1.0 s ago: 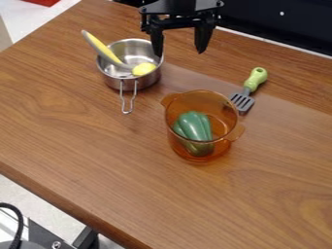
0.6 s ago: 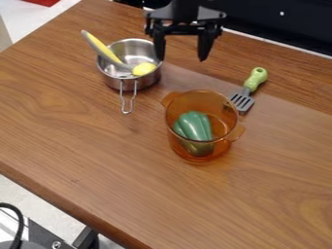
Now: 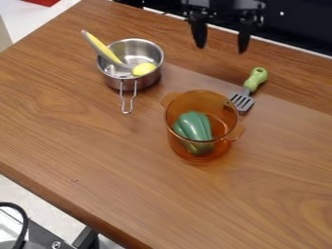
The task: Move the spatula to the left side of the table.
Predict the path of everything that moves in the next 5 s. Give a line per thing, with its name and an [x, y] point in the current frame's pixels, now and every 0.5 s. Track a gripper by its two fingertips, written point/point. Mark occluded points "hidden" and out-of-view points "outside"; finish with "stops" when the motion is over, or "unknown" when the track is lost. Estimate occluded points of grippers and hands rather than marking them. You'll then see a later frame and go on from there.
green-handled grey spatula: [247, 91] [247, 91] [247, 91] [247, 91] [247, 82] [247, 71] [256, 70] [277, 83] [299, 100] [312, 120] [311, 123]
black robot gripper: [201, 48]/[241, 54] [229, 66]/[270, 75] [231, 77]/[271, 87] [234, 82]/[268, 91] [233, 76]/[262, 82] [232, 68]/[256, 71] [239, 69]/[260, 68] [257, 82]/[278, 77] [277, 98]/[299, 92] [292, 116]/[312, 111] [292, 120]/[312, 114]

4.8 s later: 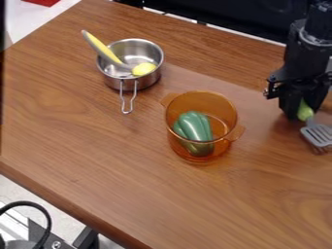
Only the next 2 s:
black robot gripper: [292, 120]/[312, 114] [288, 120]/[311, 114] [271, 121]/[310, 114] [246, 90]/[289, 84] [183, 85]/[229, 83]

